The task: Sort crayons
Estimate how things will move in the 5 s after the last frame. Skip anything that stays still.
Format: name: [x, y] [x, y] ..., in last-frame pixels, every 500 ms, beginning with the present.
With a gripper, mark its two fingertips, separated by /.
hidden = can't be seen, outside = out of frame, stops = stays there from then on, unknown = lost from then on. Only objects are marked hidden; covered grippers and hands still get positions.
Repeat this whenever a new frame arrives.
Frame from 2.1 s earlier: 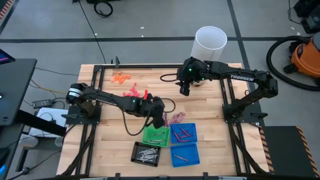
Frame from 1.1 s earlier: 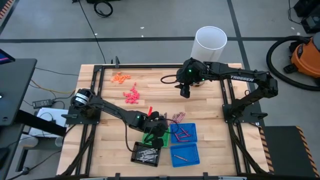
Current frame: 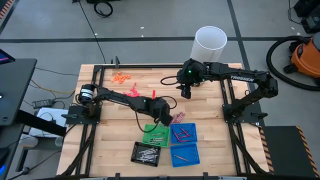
robot's left gripper: [162, 114]/[165, 116] [165, 114]/[168, 116] [161, 114]/[165, 115] [159, 112]/[165, 114] [158, 115]/[163, 117] [158, 116]/[163, 118] [155, 116]/[161, 117] [156, 117]/[161, 119] [155, 117]/[160, 119] [155, 116]/[160, 118] [153, 116]/[158, 118]

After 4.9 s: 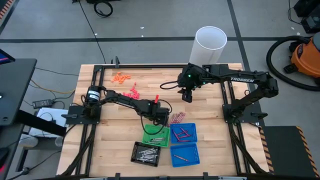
robot's left gripper: [153, 116]/[158, 118] [153, 118]/[158, 120] [153, 118]/[155, 119] [155, 116]/[156, 116] [160, 112]/[160, 112] [162, 115]/[162, 116] [162, 119]/[162, 119] [159, 126]/[159, 126] [160, 128]/[160, 129] [159, 135]/[159, 135] [158, 139]/[158, 139]

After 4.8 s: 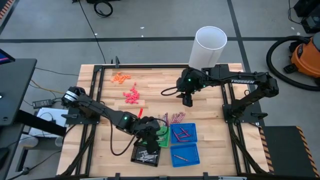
robot's left gripper: [158, 138]/[158, 138] [158, 137]/[158, 137] [157, 133]/[158, 136] [158, 127]/[160, 132] [159, 118]/[162, 122] [159, 112]/[163, 114] [156, 115]/[160, 117] [156, 117]/[161, 118] [156, 116]/[158, 117] [158, 114]/[158, 115] [161, 113]/[161, 113]
robot's right gripper: [177, 97]/[177, 92] [173, 96]/[174, 91] [174, 96]/[174, 91] [174, 96]/[174, 91] [182, 89]/[183, 84] [184, 84]/[186, 79] stops

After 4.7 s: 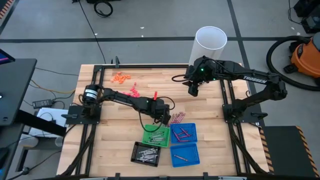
robot's left gripper: [159, 114]/[160, 114] [165, 116]/[165, 117] [166, 130]/[166, 131] [164, 131]/[165, 135] [163, 119]/[165, 122] [161, 118]/[164, 120] [160, 116]/[164, 117] [161, 115]/[165, 117] [160, 117]/[163, 118] [160, 116]/[160, 116] [161, 115]/[161, 115]

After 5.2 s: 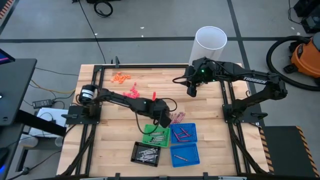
robot's left gripper: [162, 114]/[162, 115] [167, 125]/[167, 125] [164, 135]/[164, 138] [165, 124]/[167, 127] [166, 117]/[170, 120] [163, 116]/[167, 120] [155, 114]/[157, 118] [149, 107]/[151, 111] [147, 109]/[149, 112] [139, 104]/[142, 106] [140, 102]/[143, 105]
robot's right gripper: [180, 83]/[182, 78] [180, 83]/[182, 78] [180, 84]/[182, 78] [180, 83]/[181, 78] [180, 83]/[181, 78] [183, 93]/[183, 87] [185, 109]/[184, 104] [187, 117]/[185, 113] [186, 119]/[184, 115] [184, 120]/[182, 116] [186, 118]/[185, 116]

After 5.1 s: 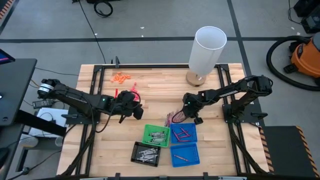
peach crayon: [181, 118] [183, 114] [183, 111] [182, 118] [182, 131] [184, 139] [184, 148] [184, 149] [184, 151] stops
purple crayon: [167, 120] [162, 119] stops
robot's left gripper: [139, 102]/[142, 105] [139, 102]/[142, 105] [138, 99]/[142, 101] [150, 107]/[152, 111] [151, 108]/[152, 112] [150, 108]/[152, 112] [150, 108]/[152, 112] [150, 108]/[151, 112] [157, 105]/[157, 110] [155, 109]/[155, 114] [154, 108]/[154, 113]
robot's right gripper: [187, 118]/[187, 116] [189, 115]/[189, 114] [185, 112]/[185, 111] [186, 130]/[186, 130] [191, 141]/[191, 140] [193, 145]/[193, 144] [189, 152]/[190, 151] [187, 156]/[188, 154] [185, 153]/[187, 151] [180, 139]/[182, 136] [174, 116]/[176, 114]

